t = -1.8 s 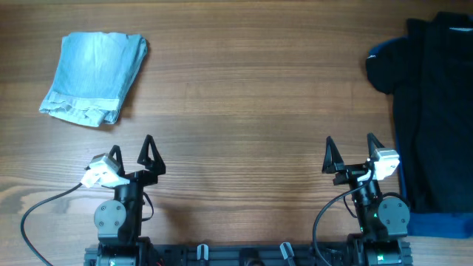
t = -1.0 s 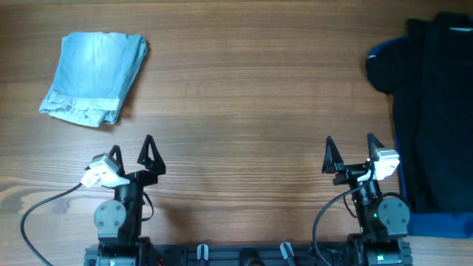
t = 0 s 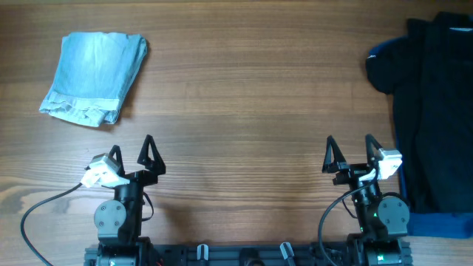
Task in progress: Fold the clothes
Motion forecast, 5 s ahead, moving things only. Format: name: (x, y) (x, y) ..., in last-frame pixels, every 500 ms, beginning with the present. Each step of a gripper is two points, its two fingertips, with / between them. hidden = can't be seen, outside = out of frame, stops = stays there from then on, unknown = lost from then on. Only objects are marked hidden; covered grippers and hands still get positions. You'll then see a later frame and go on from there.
black shorts: (448, 122) (448, 122) (448, 122) (448, 122) (448, 122) (448, 122) (442, 120) (412, 111) (381, 102) (284, 95) (262, 94)
robot's right gripper: (332, 137)/(367, 136) (362, 78)/(408, 80) (432, 33)/(472, 46) (429, 48)/(460, 51) (405, 49)/(439, 50) (420, 48)/(450, 51) (424, 53)/(451, 56) (444, 55)/(444, 55) (367, 31)/(367, 31) (187, 79)/(196, 76) (309, 67)/(313, 67)

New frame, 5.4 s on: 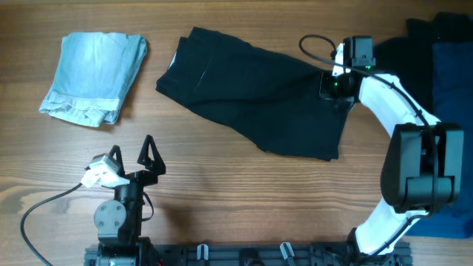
robot's right gripper: (325, 90)/(326, 90) (346, 88)/(361, 90) (339, 89)/(352, 91) (341, 82)/(353, 84) (342, 78)/(351, 81) (351, 83)/(352, 83) (346, 107)/(373, 115) (334, 115)/(350, 120) (338, 122)/(343, 124) (345, 125)/(345, 125) (340, 119)/(351, 122)

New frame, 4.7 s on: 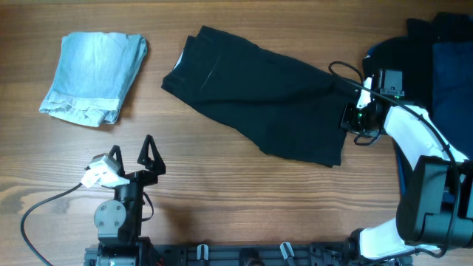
black shorts: (266, 97) (266, 97) (266, 97) (266, 97) (266, 97) (268, 86) (269, 78) stops
robot's left gripper: (117, 146)/(148, 136) (117, 146)/(148, 136) (117, 146)/(148, 136) (117, 146)/(148, 136) (117, 146)/(148, 136) (117, 146)/(148, 136) (117, 146)/(148, 136) (117, 146)/(148, 136) (109, 144)/(140, 133) (104, 126)/(140, 118) (136, 25)/(169, 13)
robot's right gripper: (340, 122)/(351, 126) (340, 119)/(351, 123) (337, 122)/(337, 122) (353, 131)/(353, 131) (324, 97)/(324, 97) (323, 62)/(323, 62) (336, 35)/(347, 35) (338, 69)/(354, 71) (329, 78)/(356, 81) (326, 81)/(357, 84) (336, 53)/(363, 58)

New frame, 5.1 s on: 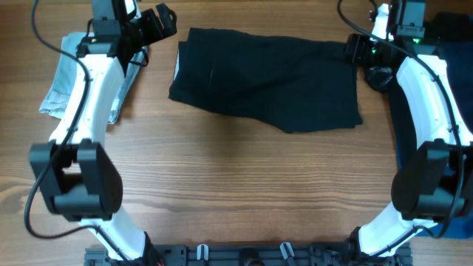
robot's left gripper: (143, 28)/(174, 17) (184, 27)/(214, 28) (183, 35)/(211, 35) (185, 40)/(210, 41) (189, 34)/(207, 35) (188, 34)/(207, 35) (189, 40)/(207, 41) (193, 35)/(200, 35) stops
robot's right gripper: (344, 51)/(370, 56) (341, 49)/(367, 53) (339, 51)/(366, 55) (337, 50)/(367, 55) (340, 52)/(364, 56) (340, 53)/(364, 57) (340, 53)/(364, 57) (340, 49)/(364, 53) (337, 49)/(360, 54) (342, 46)/(355, 54) (348, 50)/(348, 50)

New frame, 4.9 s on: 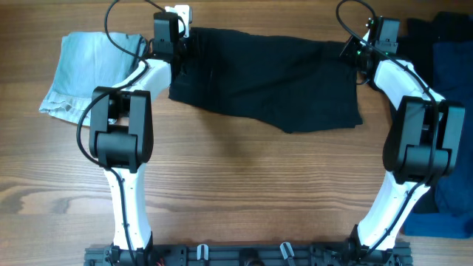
black shorts: (269, 78) (268, 77) (267, 79) (265, 88) (264, 98) (263, 108) (262, 116) (262, 116) (262, 116) (262, 103) (262, 103)
robot's left gripper: (192, 35)/(201, 35) (194, 27)/(194, 27) (177, 39)/(177, 39) (168, 106)/(168, 106) (167, 159)/(167, 159) (145, 188)/(181, 174) (176, 68)/(177, 68) (187, 74)/(187, 74) (188, 74)/(188, 74) (190, 48)/(194, 47) (148, 64)/(176, 57)
robot's right gripper: (344, 49)/(351, 53) (344, 53)/(345, 53) (364, 72)/(364, 72) (363, 123)/(363, 123) (349, 168)/(350, 168) (359, 147)/(363, 149) (360, 88)/(363, 89) (332, 69)/(332, 69) (326, 72)/(327, 72) (317, 47)/(333, 47) (365, 55)/(403, 67)

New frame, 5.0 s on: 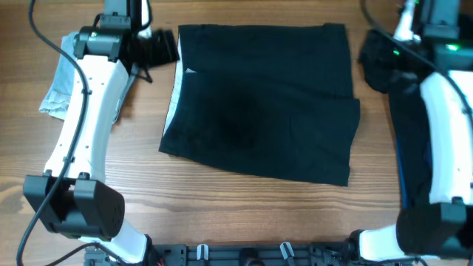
robot's left gripper: (148, 64)/(176, 57) (163, 127)/(188, 119) (172, 142)/(181, 138) (164, 168)/(179, 162) (155, 153)/(180, 143) (154, 129)/(181, 118) (155, 131)/(182, 121) (155, 132)/(182, 121) (155, 132)/(182, 121) (164, 124)/(179, 118) (175, 114)/(189, 109)
robot's right gripper: (365, 55)/(403, 67) (343, 125)/(375, 141) (340, 134)/(370, 150) (344, 147)/(378, 165) (342, 162)/(368, 177) (344, 166)/(353, 172) (340, 167)/(348, 172) (343, 169)/(354, 176) (347, 180)/(347, 181) (352, 150)/(352, 150) (350, 126)/(351, 126)

